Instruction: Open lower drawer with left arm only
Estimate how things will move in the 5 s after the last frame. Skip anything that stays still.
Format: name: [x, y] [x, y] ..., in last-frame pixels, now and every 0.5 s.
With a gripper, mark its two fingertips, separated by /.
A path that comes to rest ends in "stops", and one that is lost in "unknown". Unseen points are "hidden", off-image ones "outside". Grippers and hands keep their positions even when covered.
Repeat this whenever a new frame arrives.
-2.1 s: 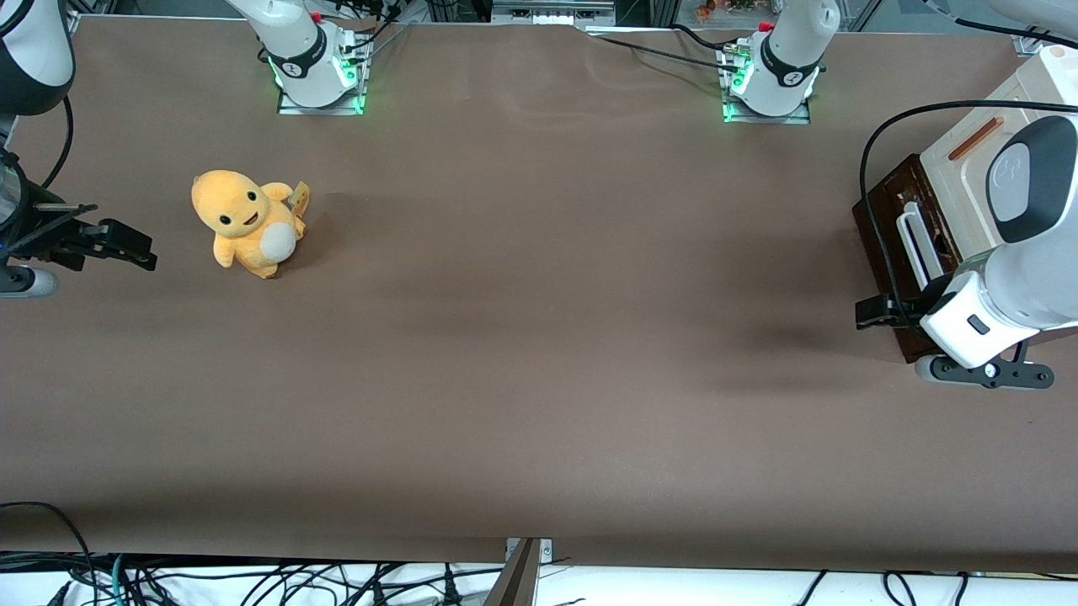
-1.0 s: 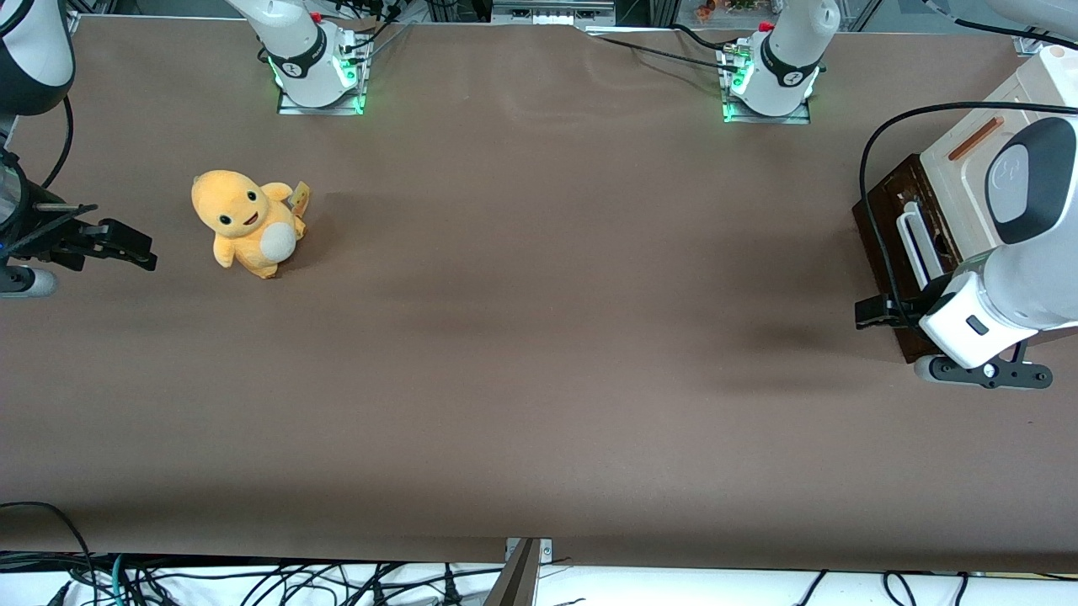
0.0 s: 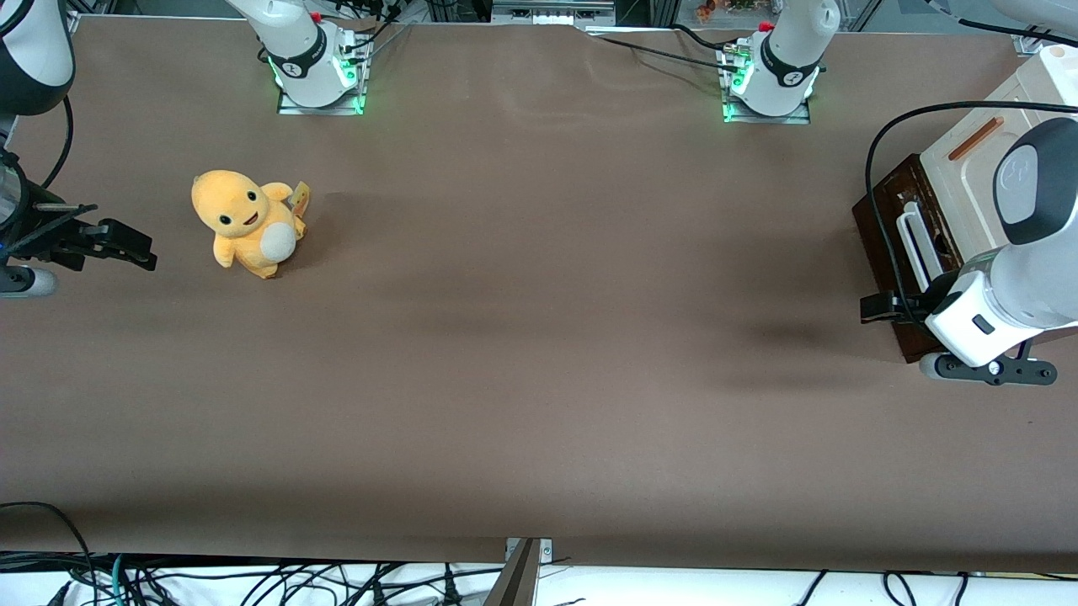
gripper: [865, 317]/[928, 321] [870, 309]/[935, 313] [855, 292]/[923, 290] [841, 265]/[906, 262] [838, 267]/[892, 259] [827, 269]/[868, 255] [830, 261]/[865, 246] [832, 259]/[865, 244] [844, 263]/[877, 248] [861, 266]/[893, 250] [877, 271]/[909, 254]

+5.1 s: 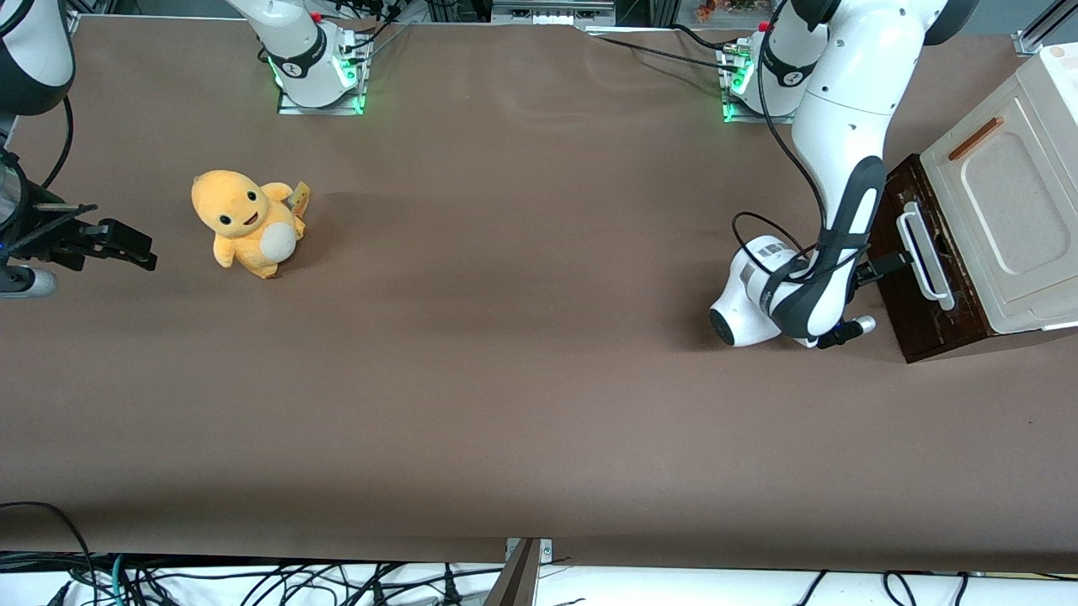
gripper: [878, 272]/[911, 255] [890, 276]/[923, 258] [899, 276]/[931, 259] [905, 273]/[936, 257] [911, 270]/[934, 258] [918, 267]/[930, 261] [918, 267]/[926, 263] [918, 267]/[925, 263] [912, 268]/[919, 265] [904, 270]/[911, 267] [893, 269]/[900, 266]

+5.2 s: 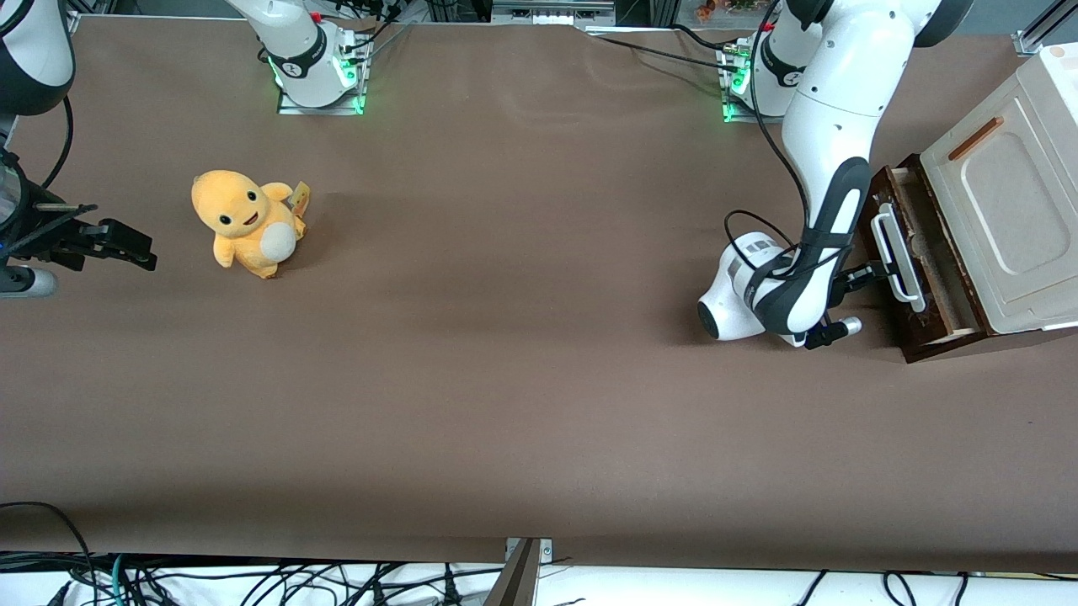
dark wooden drawer with white handle: [933, 254] [929, 254] [926, 254] [921, 254] [918, 254] [913, 254] stops
gripper: [890, 269]/[897, 266] [886, 269]/[892, 266] [881, 270]/[888, 266] [876, 270]/[883, 266] [872, 270]/[879, 266] [863, 268]/[870, 264] [858, 266]/[865, 262] [840, 266]/[865, 252] [833, 268]/[862, 254] [790, 278]/[834, 260] [786, 297]/[838, 276]

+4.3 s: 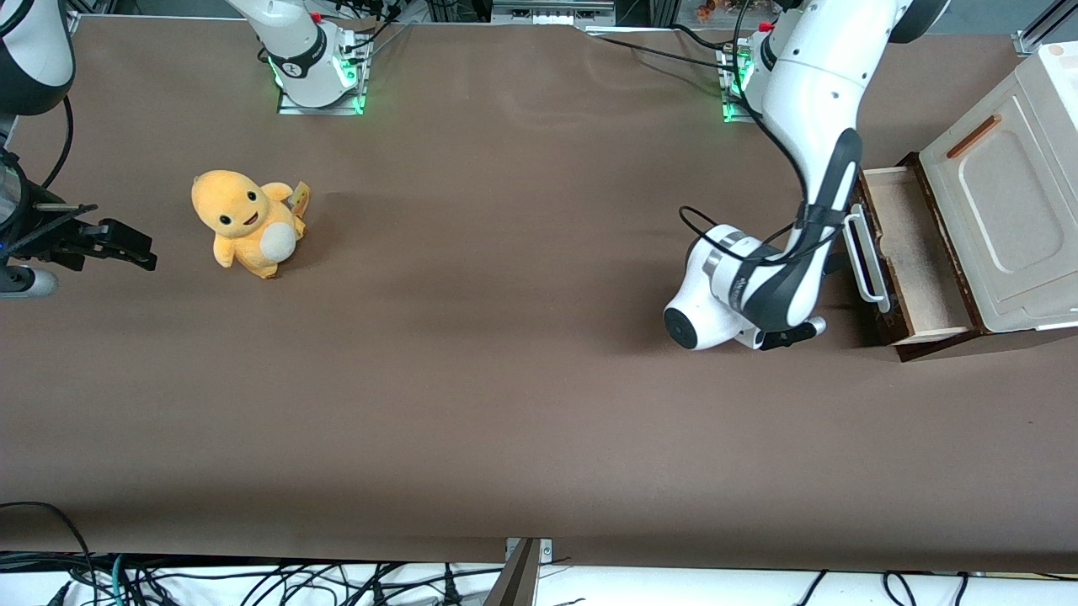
gripper: [804, 272]/[844, 256] [782, 289]/[830, 270] [794, 301]/[849, 281] [801, 304]/[862, 288] [824, 324]/[884, 311] [848, 332]/[911, 324] [849, 324]/[910, 316] [847, 318]/[909, 315] [867, 325]/[928, 325] stops

